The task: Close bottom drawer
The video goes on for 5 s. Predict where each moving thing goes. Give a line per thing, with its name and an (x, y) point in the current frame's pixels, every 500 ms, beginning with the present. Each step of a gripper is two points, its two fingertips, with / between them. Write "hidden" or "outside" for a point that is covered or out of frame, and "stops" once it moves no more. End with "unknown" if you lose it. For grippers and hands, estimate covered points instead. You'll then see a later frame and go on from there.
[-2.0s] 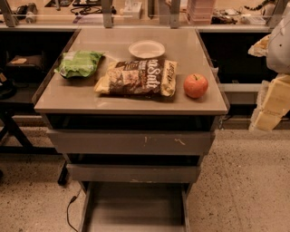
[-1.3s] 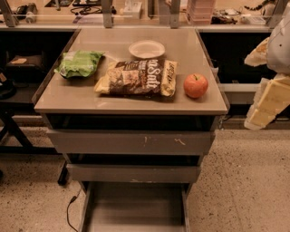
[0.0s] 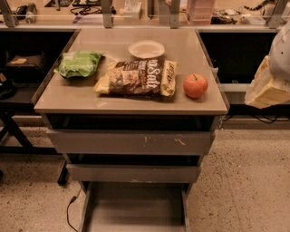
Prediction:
robot gripper with yellow fingers: (246, 99)/(248, 104) (245, 135)/(247, 140) (237, 182)/(238, 187) (235, 189)/(237, 193) (219, 211)/(221, 214) (203, 230)/(205, 230) (199, 230)/(202, 230) (196, 230)/(198, 230) (193, 230)/(195, 230) outside outside

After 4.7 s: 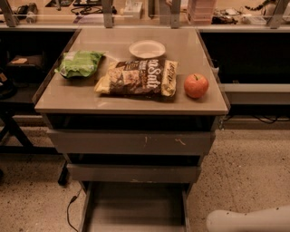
gray drawer: (135, 211) (135, 211) (135, 211) (135, 211) (135, 211) (135, 208) (135, 204) (135, 202) (135, 200) (136, 193) (136, 189)
robot gripper with yellow fingers: outside outside outside outside (174, 230)/(177, 230) (173, 230)/(175, 230) (171, 230)/(173, 230) (170, 230)/(171, 230) (169, 230)/(170, 230) (172, 221)/(174, 224) (174, 214)/(176, 216)

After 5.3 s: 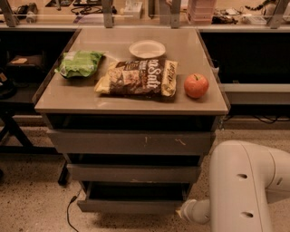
gray drawer: (136, 187) (136, 185) (136, 184) (136, 183) (136, 182) (136, 181) (136, 181) (137, 179) stops
robot gripper with yellow fingers: (176, 210)/(178, 213) (177, 209)/(179, 211) (179, 207)/(180, 210) (181, 201)/(182, 205) (182, 202)/(184, 205) (187, 202)/(189, 204) (189, 201)/(191, 203) (185, 198)/(187, 200) (184, 197)/(185, 199) (187, 199)/(189, 201) (199, 204)/(201, 206)

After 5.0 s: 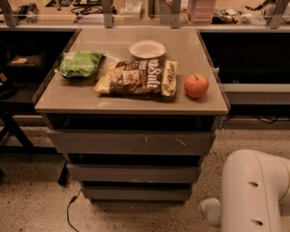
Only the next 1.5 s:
robot gripper with yellow fingers: (199, 204)/(201, 206) (212, 200)/(215, 200) (215, 202)/(218, 201) (216, 204)/(219, 203)

